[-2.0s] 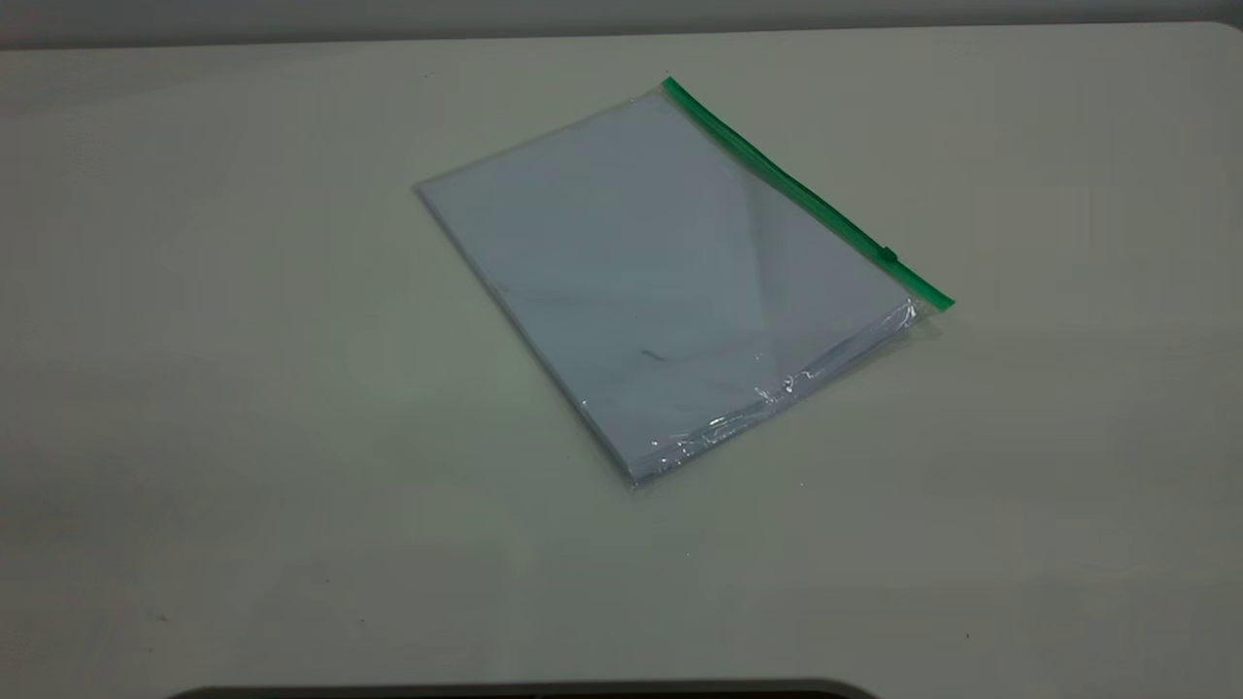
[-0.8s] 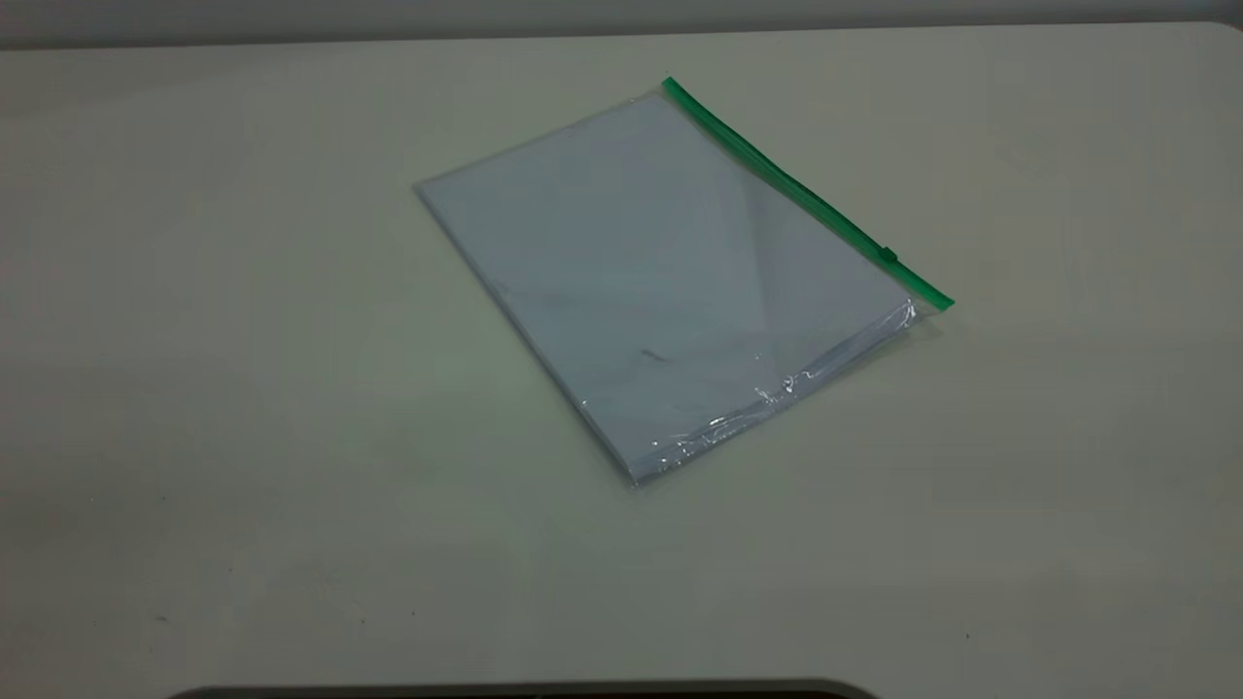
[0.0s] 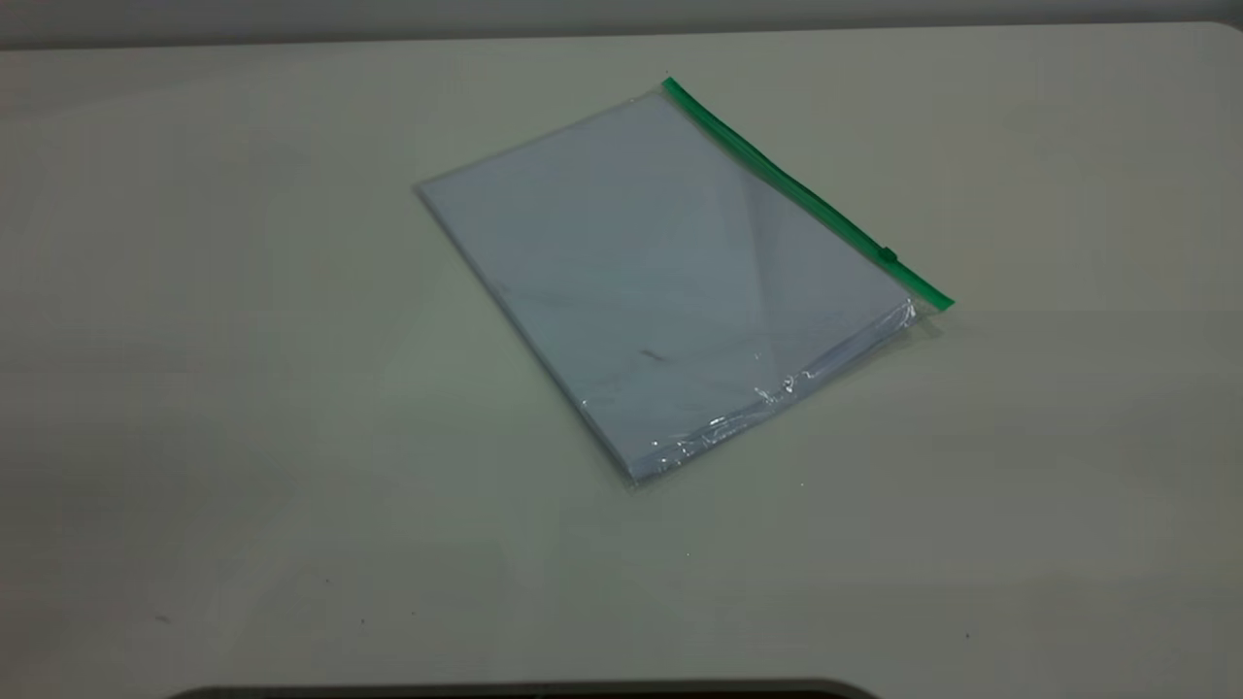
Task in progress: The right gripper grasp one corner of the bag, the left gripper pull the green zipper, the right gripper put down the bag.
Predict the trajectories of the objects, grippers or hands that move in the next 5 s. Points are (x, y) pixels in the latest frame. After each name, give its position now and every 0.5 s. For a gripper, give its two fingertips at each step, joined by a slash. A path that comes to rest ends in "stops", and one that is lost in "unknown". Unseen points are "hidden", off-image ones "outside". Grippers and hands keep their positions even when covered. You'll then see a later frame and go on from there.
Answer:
clear plastic bag with green zipper: (666, 276) (666, 276) (666, 276) (666, 276) (666, 276) (666, 276) (663, 274) (642, 272) (608, 280) stops
robot's left gripper: outside outside outside outside outside outside outside outside outside outside (672, 47)/(706, 77)
robot's right gripper: outside outside (1082, 188)/(1156, 211) (949, 250)/(993, 281) (928, 275)/(961, 306) (879, 283)/(915, 311) (863, 296)/(880, 307) (869, 221)/(871, 221) (789, 187)/(789, 187) (787, 146)/(788, 146) (785, 145)/(786, 144)

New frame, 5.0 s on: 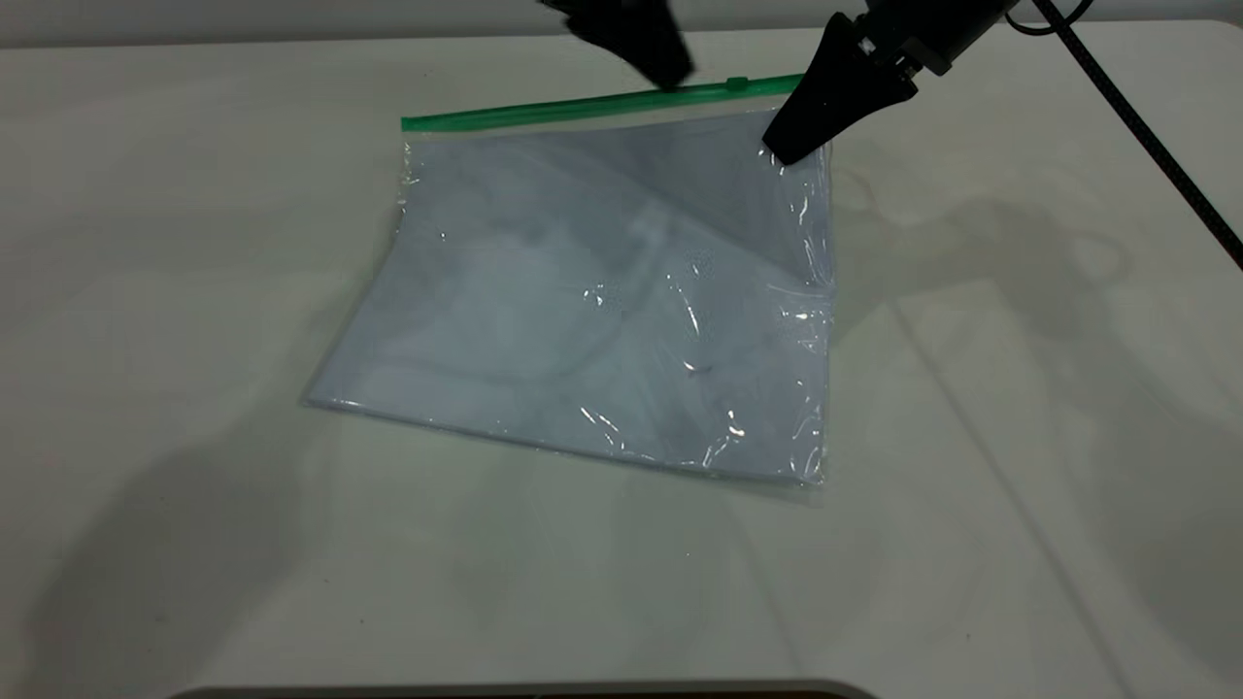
clear plastic bag with green zipper: (604, 280) (604, 280) (606, 282) (608, 286) (608, 287) (623, 278) (645, 264) (661, 255) (668, 246) (663, 241) (660, 238)
robot's left gripper: (657, 45)/(692, 74) (755, 63)/(789, 92) (775, 72)/(800, 95) (770, 79)/(791, 99) (772, 90)/(778, 97) (772, 89)/(776, 94) (751, 71)/(755, 76) (683, 67)/(687, 72) (604, 74)/(608, 79) (534, 69)/(536, 75) (476, 71)/(479, 76)
robot's right gripper: (785, 145)/(787, 144) (785, 145)/(786, 145) (786, 149)/(787, 148) (788, 151)/(789, 151) (788, 152)/(789, 151) (794, 146)/(795, 145) (831, 116)/(832, 116) (855, 96)/(856, 96) stops

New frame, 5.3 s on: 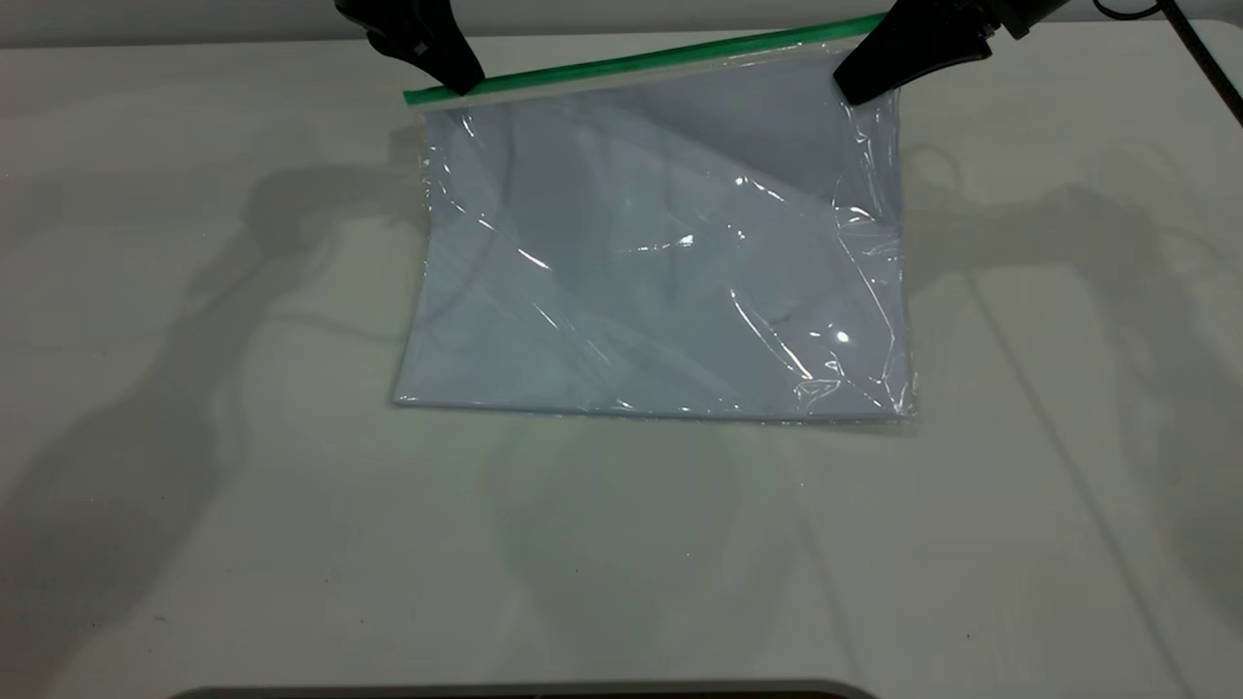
clear plastic bag with green zipper: (660, 237) (660, 237) (665, 237) (681, 239) (694, 247) (692, 261) (690, 275) stops
robot's left gripper: (467, 72)/(470, 77) (455, 76)/(457, 81) (449, 76)/(452, 82) (450, 41)/(471, 64) outside outside outside outside outside outside outside
robot's right gripper: (856, 88)/(858, 88) (859, 88)/(860, 88) (861, 89)/(862, 89) (867, 93)/(868, 93) (869, 86)/(877, 85) outside outside outside outside outside outside

